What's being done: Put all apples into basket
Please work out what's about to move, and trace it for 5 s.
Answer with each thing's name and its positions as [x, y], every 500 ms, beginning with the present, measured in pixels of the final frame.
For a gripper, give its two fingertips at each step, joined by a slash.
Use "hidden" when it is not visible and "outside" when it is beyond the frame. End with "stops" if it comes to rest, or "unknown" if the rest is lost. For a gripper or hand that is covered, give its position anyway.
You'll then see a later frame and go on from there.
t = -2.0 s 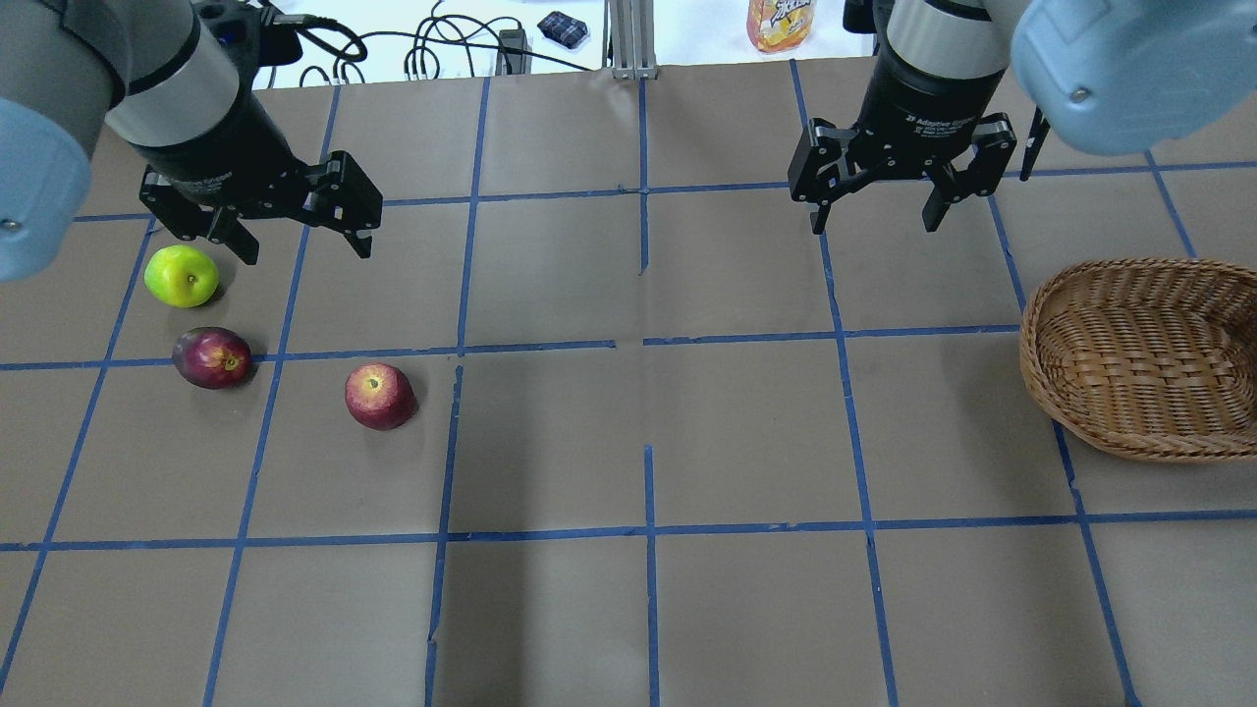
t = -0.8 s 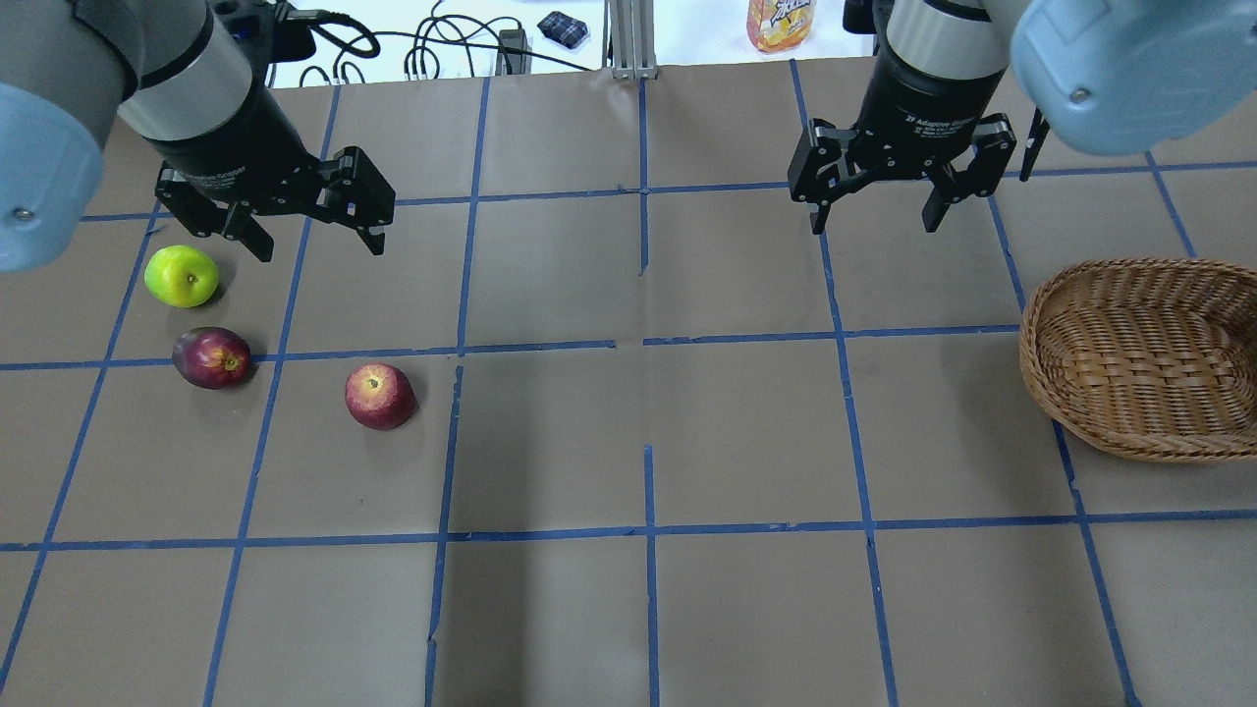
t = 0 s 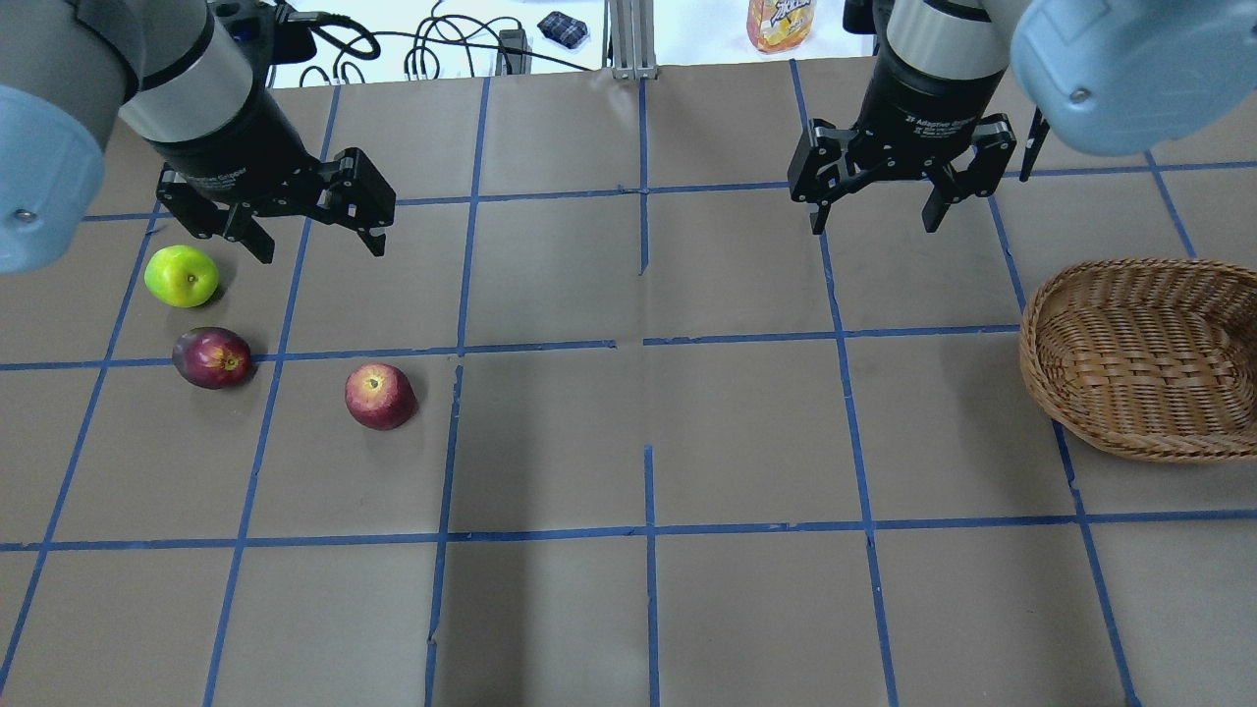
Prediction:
red apple: [379, 397] [379, 397] [379, 397] [379, 397] [379, 397] [379, 397] [379, 397] [378, 397] [377, 390] [388, 354] [483, 314]
robot's left gripper: [276, 255]/[378, 248] [276, 255]/[377, 249] [273, 255]/[375, 249] [272, 255]/[374, 249] [268, 294]/[356, 296] [309, 354]/[382, 356] [333, 376]/[401, 379] [344, 393]/[409, 395] [350, 390]/[404, 394] [353, 353]/[409, 353] [458, 317]/[516, 306]

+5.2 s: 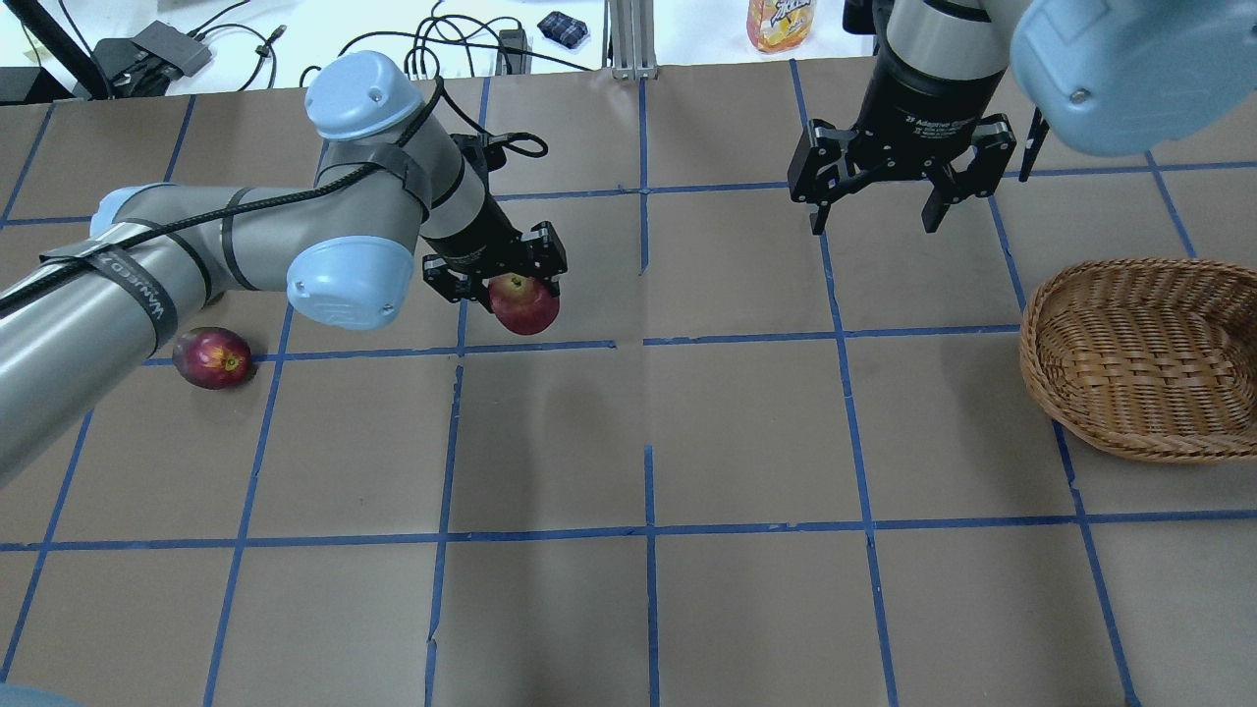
red apple: [524, 300] [619, 323] [626, 334] [626, 334] [626, 334] [626, 334] [626, 334] [660, 317] [787, 270] [978, 287] [1170, 304]
dark purple-red apple: [212, 357] hidden hidden [212, 357] [212, 357] [212, 357] [212, 357] [213, 357] [225, 348] [275, 306] [325, 264]
robot's left gripper: [497, 307]/[554, 292] [598, 327]/[653, 310] [585, 332]/[647, 315] [504, 277]/[575, 260] [315, 245]/[395, 249] [246, 276]/[324, 273] [160, 343]/[231, 335] [173, 348]/[237, 346] [183, 350]/[244, 351] [187, 352]/[244, 355] [225, 282]/[286, 289]
robot's right gripper: [818, 227]/[921, 226] [818, 227]/[921, 226] [818, 228]/[921, 226] [798, 223]/[895, 217] [666, 250]/[745, 246] [598, 313]/[669, 309] [590, 332]/[656, 330] [605, 321]/[661, 318] [762, 258]/[822, 252] [1016, 261]/[1078, 246] [1194, 301]/[1247, 281]

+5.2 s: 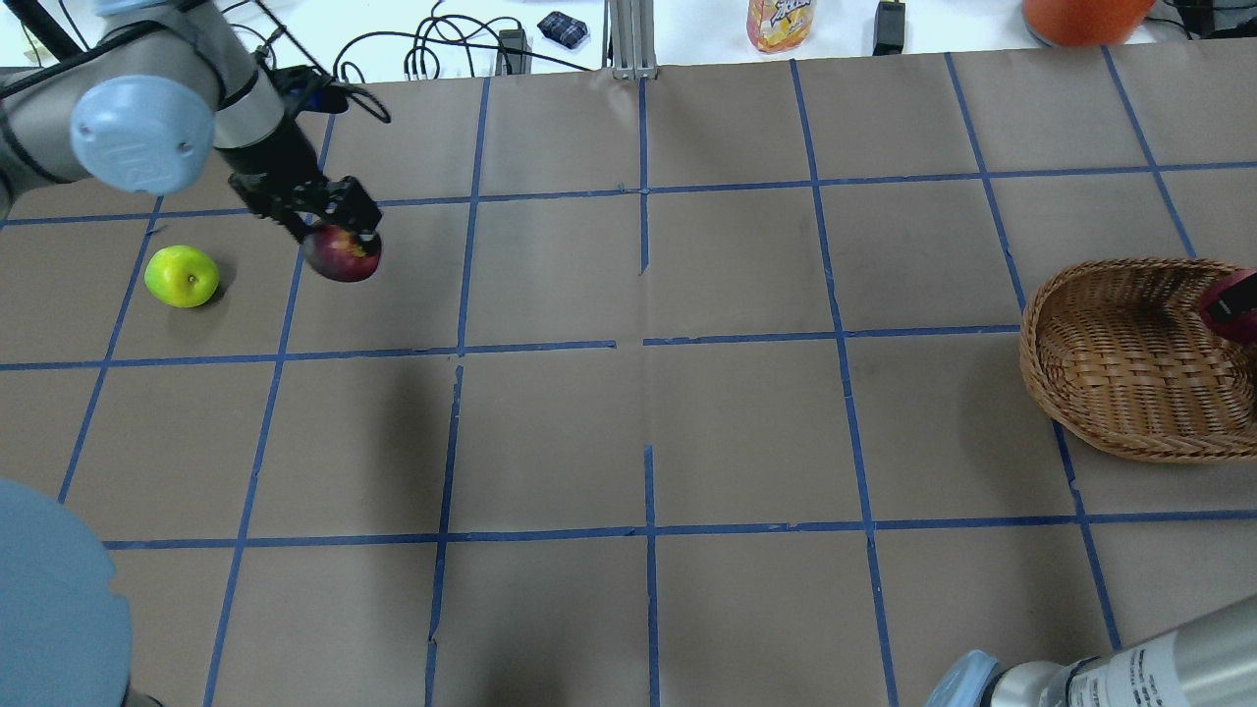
dark purple-red apple: [342, 249] [453, 266] [564, 282] [646, 293] [644, 284] [649, 284] [646, 287] [644, 287] [644, 287] [647, 285] [729, 257]
robot's left gripper: [304, 244]/[365, 253] [517, 237]/[584, 232] [616, 280]/[680, 267] [603, 287]/[668, 277] [520, 272]/[592, 261] [285, 235]/[356, 222] [154, 218]/[217, 222] [132, 225]/[186, 234] [144, 255]/[193, 260] [153, 265]/[201, 269] [158, 270]/[203, 273]
robot's right gripper: [1213, 311]/outside [1238, 315]/outside [1235, 288]/outside [1183, 248]/[1253, 227] [1020, 238]/[1102, 231] [835, 247]/[915, 247] [673, 267]/[747, 265] [607, 280]/[677, 279] [608, 278]/[675, 275] [612, 282]/[675, 279] [689, 255]/[753, 253]

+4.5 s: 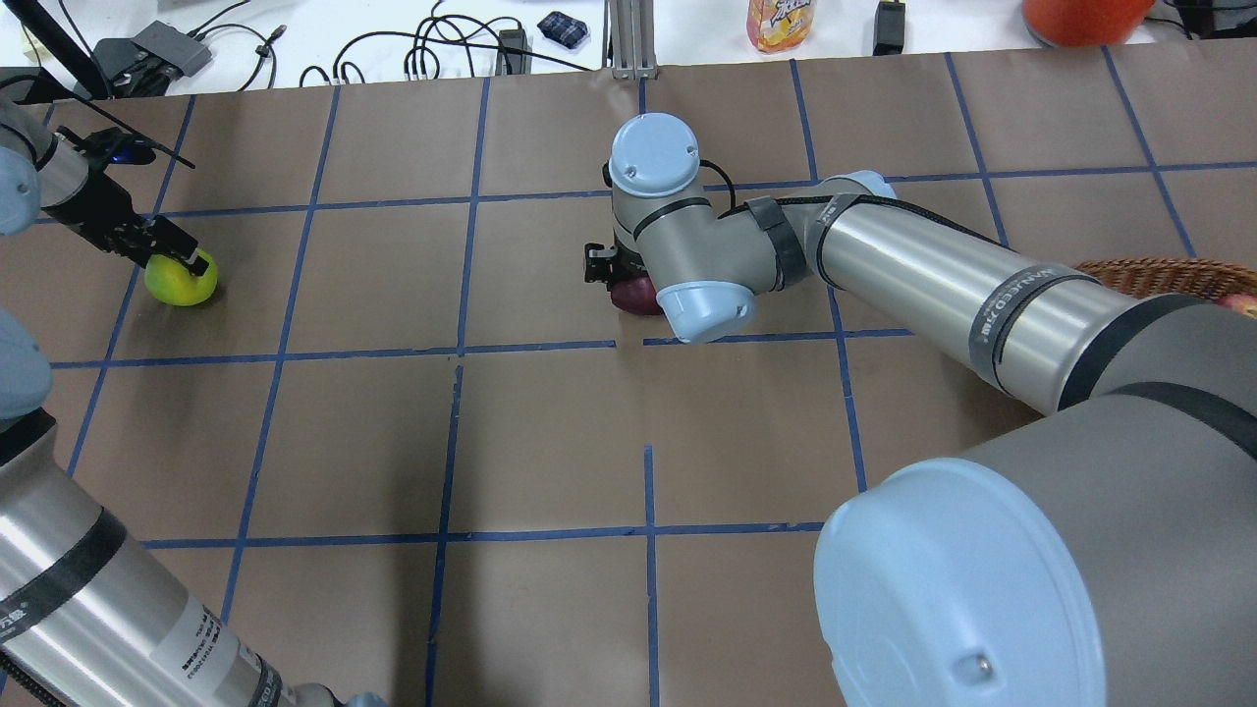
dark purple-red apple: [642, 287] [725, 259] [921, 268] [1102, 284] [1158, 311] [1159, 312] [1155, 310] [1155, 310] hidden hidden [1155, 310]
green apple: [181, 275] [175, 277] [255, 249] [364, 228] [539, 248] [624, 277] [645, 291] stops
robot's left gripper: [153, 265]/[201, 269] [157, 269]/[203, 273] [187, 261]/[226, 259] [356, 229]/[409, 224] [518, 250]/[572, 240] [603, 277]/[654, 264] [623, 298]/[674, 287] [600, 287]/[665, 272] [468, 234]/[545, 224] [333, 196]/[427, 199] [279, 219]/[384, 218]
robot's right gripper: [611, 283]/[675, 279] [681, 258]/[744, 256] [891, 247]/[963, 248] [1072, 279]/[1146, 275] [1125, 303]/[1195, 298] [1136, 305]/[1208, 293] [1052, 289]/[1124, 272] [897, 282]/[970, 272] [794, 270]/[867, 265] [675, 255]/[748, 258] [618, 278]/[689, 281]

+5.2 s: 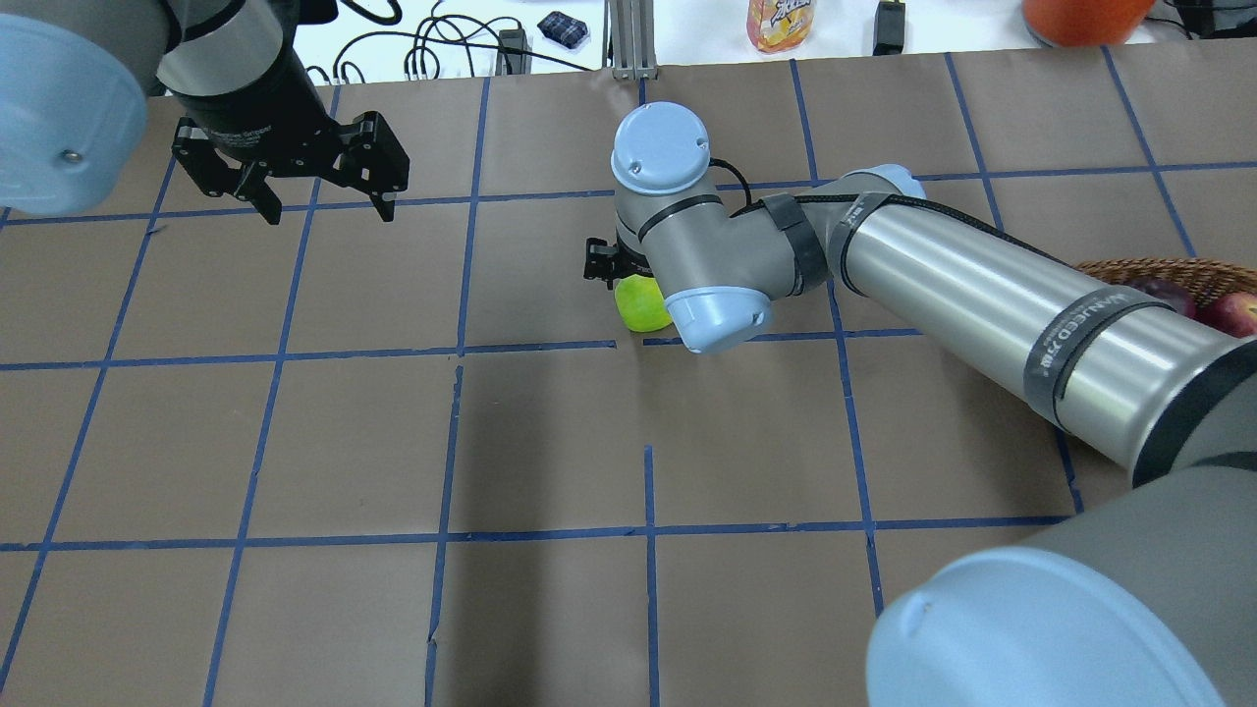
green apple: [646, 298] [646, 300] [686, 277] [836, 269] [1017, 280] [1105, 311] [1087, 327] [1077, 334] stops
robot's left gripper: [283, 217]/[386, 213] [262, 204]/[366, 199] [261, 197]/[364, 187] stops
robot's right gripper: [613, 282]/[682, 284] [613, 299]/[676, 300] [638, 280]/[694, 280] [794, 269]/[857, 265] [972, 282]/[1037, 267] [1056, 316]/[1117, 298] [1051, 325]/[1124, 303] [1017, 282]/[1098, 259] [919, 233]/[1019, 223] [852, 228]/[959, 228] [846, 202]/[955, 202]

